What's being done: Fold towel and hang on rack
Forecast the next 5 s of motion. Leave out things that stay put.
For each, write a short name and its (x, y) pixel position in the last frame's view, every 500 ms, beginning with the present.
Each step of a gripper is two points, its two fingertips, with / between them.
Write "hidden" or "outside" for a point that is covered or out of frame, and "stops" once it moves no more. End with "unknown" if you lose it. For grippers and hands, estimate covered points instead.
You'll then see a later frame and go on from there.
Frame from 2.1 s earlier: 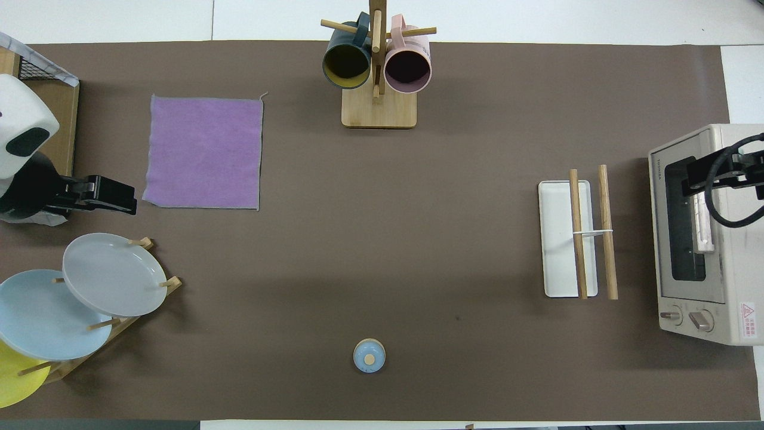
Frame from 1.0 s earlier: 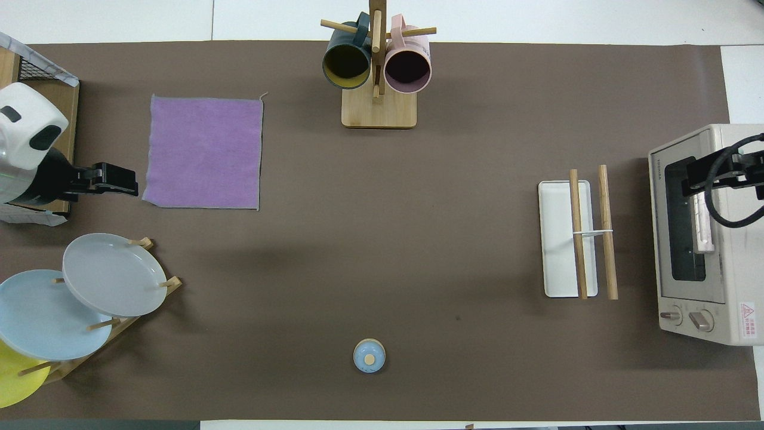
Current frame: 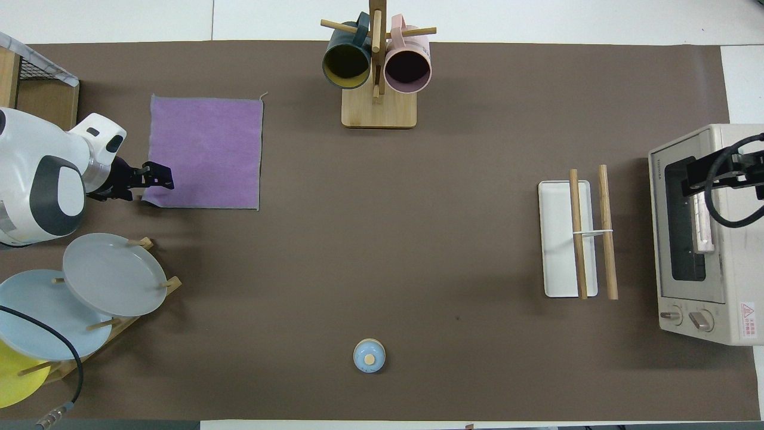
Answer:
purple and grey towel: (204, 153) (204, 153) (204, 153) (204, 153) (204, 153) (204, 153) (213, 155) (254, 170) stops
robot's left gripper: (169, 186)/(131, 197) (170, 192)/(137, 203) (165, 196)/(146, 202) (163, 197)/(149, 201) (157, 196)/(150, 198) (155, 195)/(154, 196) (170, 175)/(170, 175) (279, 216)/(278, 216) (289, 222)/(269, 210) (297, 227)/(261, 205) (296, 225)/(260, 204)

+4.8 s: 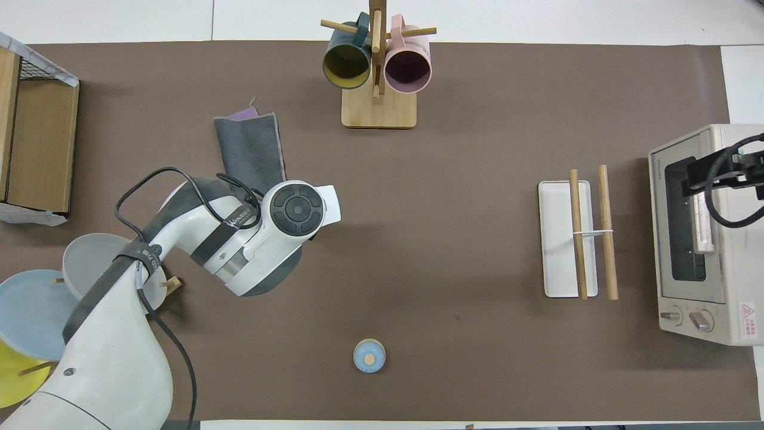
robot's left gripper: (297, 227)/(261, 205) (297, 226)/(260, 206) (297, 226)/(260, 206) (298, 228)/(259, 211) (233, 186)/(187, 182) (226, 179)/(182, 182) (242, 173)/(209, 185) (251, 184)/(220, 196) (253, 185)/(225, 197) (257, 187)/(230, 198) (254, 190)/(233, 198)

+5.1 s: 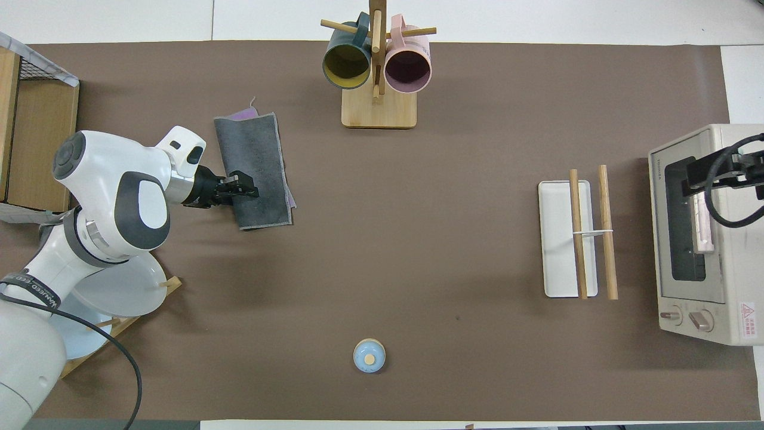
purple and grey towel: (254, 170) (253, 170) (251, 161) (252, 163) (279, 165) (321, 187) (344, 201) (378, 204) (405, 208) stops
robot's left gripper: (254, 191)/(234, 199) (246, 196)/(243, 197) (243, 173)/(241, 175) (253, 155)/(251, 158) (278, 146)/(277, 150) (325, 167)/(325, 171) (350, 183)/(350, 187) (389, 187)/(391, 191) (409, 185)/(411, 190) stops
robot's right gripper: (763, 187)/(693, 185) (763, 187)/(693, 185) (763, 187)/(693, 185) (763, 187)/(693, 185) (763, 187)/(693, 185) (747, 203)/(679, 206) (614, 198)/(572, 168) (519, 198)/(504, 134) (458, 212)/(454, 147) (450, 217)/(443, 163) (436, 192)/(435, 186)

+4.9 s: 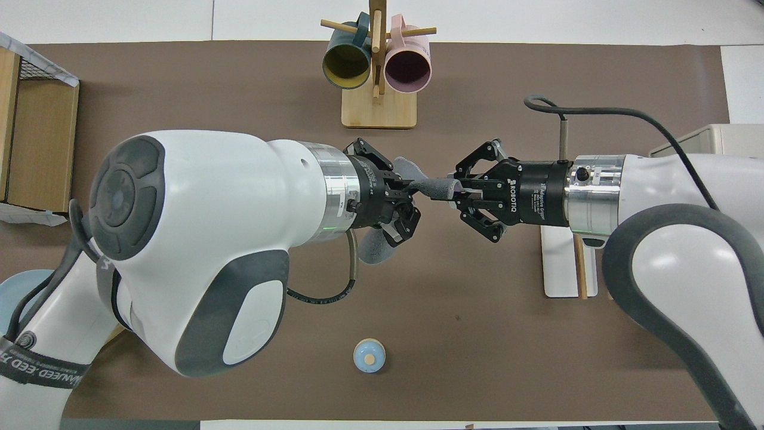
purple and grey towel: (400, 205) (402, 207) (450, 226) (546, 235) (581, 238) (596, 237) (599, 238) (592, 236) (583, 231) stops
robot's left gripper: (409, 185)/(411, 189) (415, 194)/(417, 198) (395, 180)/(420, 227) (352, 162)/(363, 223) (276, 139)/(263, 196) (243, 152)/(204, 191) (167, 173)/(108, 186) (156, 201)/(94, 203) (155, 198)/(94, 198) (154, 187)/(92, 188) (144, 186)/(82, 187)
robot's right gripper: (437, 198)/(435, 180) (436, 190)/(435, 188) (455, 213)/(454, 212) (551, 225)/(550, 225) (610, 226)/(609, 226) (655, 234)/(654, 234) (658, 245)/(656, 245) (665, 249)/(657, 248) (690, 247)/(644, 245) (737, 228)/(679, 230) (752, 215)/(689, 222)

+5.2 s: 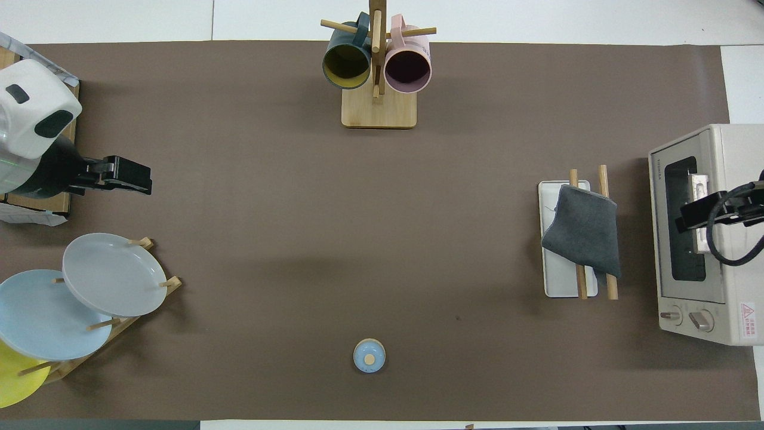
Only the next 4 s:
robot's right gripper: (747, 215)/(684, 223) (731, 216)/(667, 223) (720, 202)/(655, 209) (733, 204)/(666, 209) (732, 196)/(666, 201) (740, 196)/(673, 200) (757, 195)/(689, 196) outside/(717, 196) outside/(713, 196)

